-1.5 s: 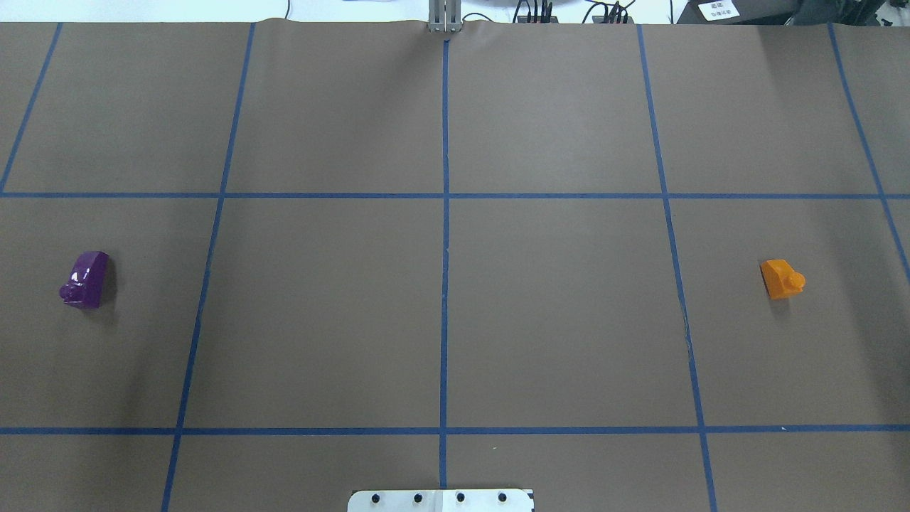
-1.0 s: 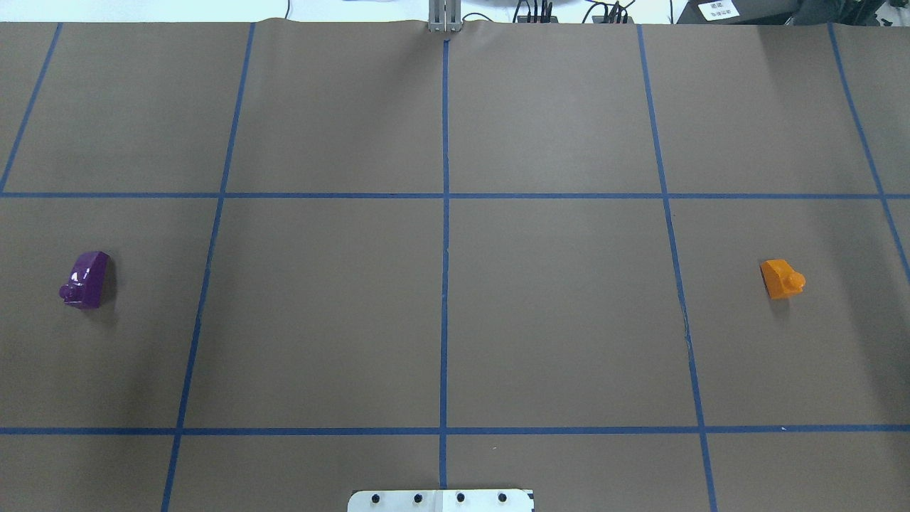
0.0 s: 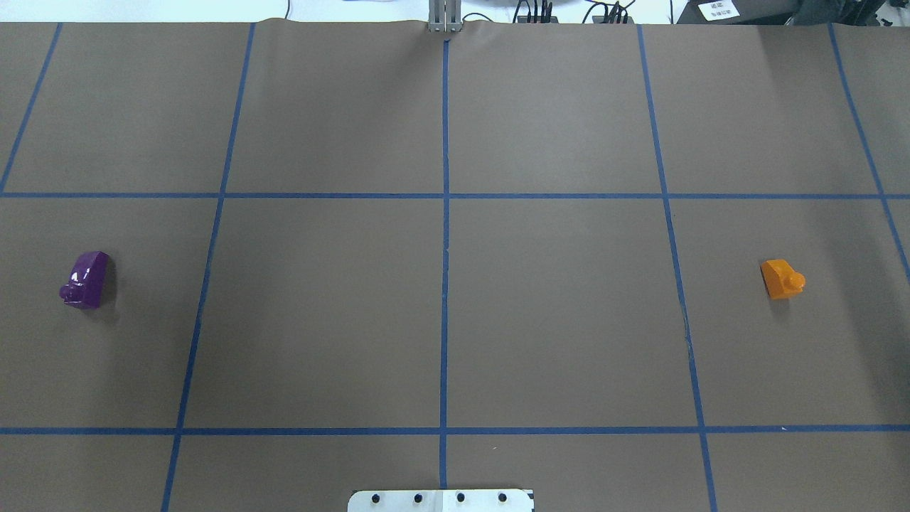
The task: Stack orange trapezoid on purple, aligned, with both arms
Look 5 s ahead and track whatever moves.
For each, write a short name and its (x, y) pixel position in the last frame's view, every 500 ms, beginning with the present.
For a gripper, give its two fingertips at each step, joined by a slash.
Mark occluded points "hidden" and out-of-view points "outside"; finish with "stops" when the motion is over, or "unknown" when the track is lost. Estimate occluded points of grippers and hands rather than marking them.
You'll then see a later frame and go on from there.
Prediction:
purple trapezoid block: (85, 280) (85, 280) (85, 280) (85, 280) (86, 280) (94, 274) (128, 254) (229, 220) (352, 201) (410, 206) (434, 218)
robot's left gripper: outside (13, 232)/(66, 230) (45, 273)/(98, 269) (52, 286)/(106, 283) (57, 291)/(106, 289) (80, 294)/(100, 294) (111, 273)/(129, 274) (216, 230)/(233, 235) (338, 212)/(356, 219) (400, 213)/(418, 220) (424, 225)/(441, 232)

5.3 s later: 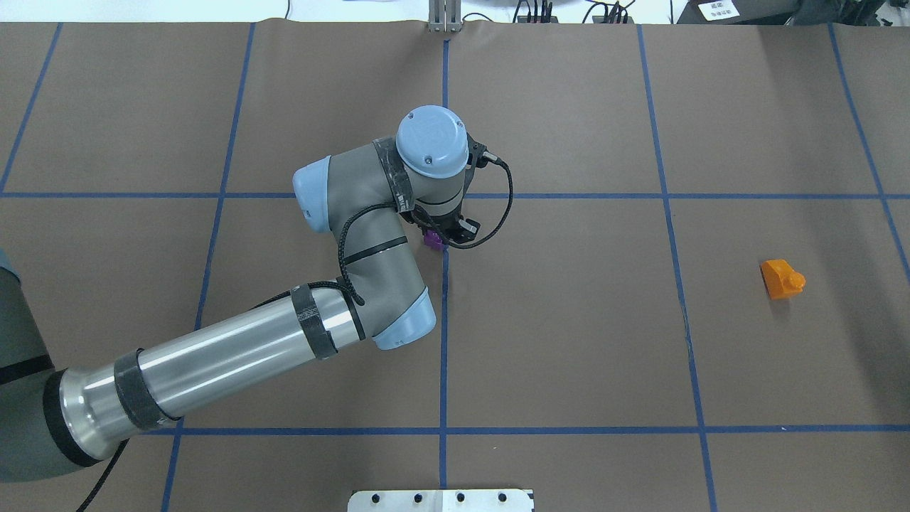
orange trapezoid block: (782, 279) (782, 279) (782, 279) (782, 279) (782, 279) (782, 279) (782, 279) (782, 279) (782, 279) (781, 279) (755, 256)
robot's left gripper: (428, 230)/(445, 237) (432, 232)/(449, 239) (419, 223)/(461, 239) (409, 176)/(459, 190) (387, 145)/(445, 158) (361, 152)/(419, 165) (352, 160)/(409, 174) (350, 163)/(407, 176) (350, 162)/(407, 175) (349, 162)/(406, 175) (331, 167)/(388, 181)
robot's right gripper: outside outside outside outside (842, 210)/(898, 213) (781, 252)/(833, 252) (767, 266)/(818, 265) (759, 276)/(808, 274) (763, 284)/(805, 282) (767, 289)/(797, 288) (760, 283)/(778, 282)

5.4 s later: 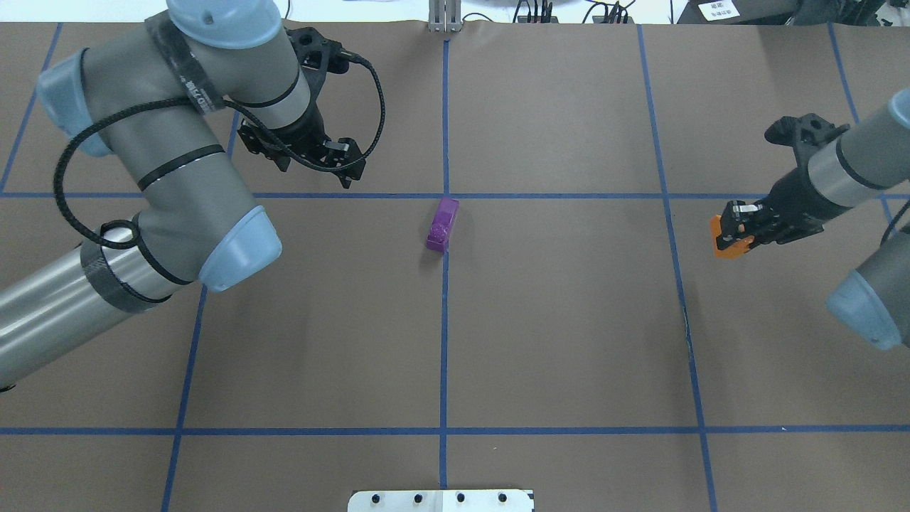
orange trapezoid block: (732, 235) (609, 206) (483, 204) (454, 209) (437, 213) stops
robot's left gripper: (290, 166)/(347, 182) (190, 156)/(245, 178) (97, 150)/(151, 175) (72, 152)/(125, 178) stops
robot's right gripper: (720, 247)/(739, 249) (597, 209)/(618, 215) (470, 209)/(489, 216) (434, 215)/(452, 224) (427, 219)/(445, 228) (427, 225)/(444, 233) stops

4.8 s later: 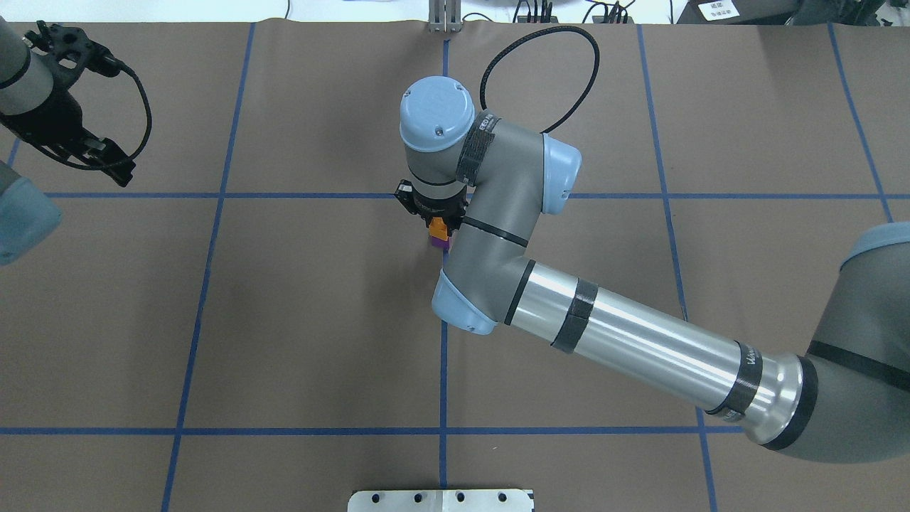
robot's left gripper: (72, 156)/(126, 181) (72, 156)/(126, 182) (68, 155)/(122, 180) (2, 145)/(54, 172) outside outside outside outside stops
robot's right gripper: (432, 226)/(450, 233) (428, 222)/(447, 229) (411, 198)/(461, 218) (496, 160)/(553, 177) (693, 142)/(752, 145) (859, 152)/outside outside outside outside outside outside

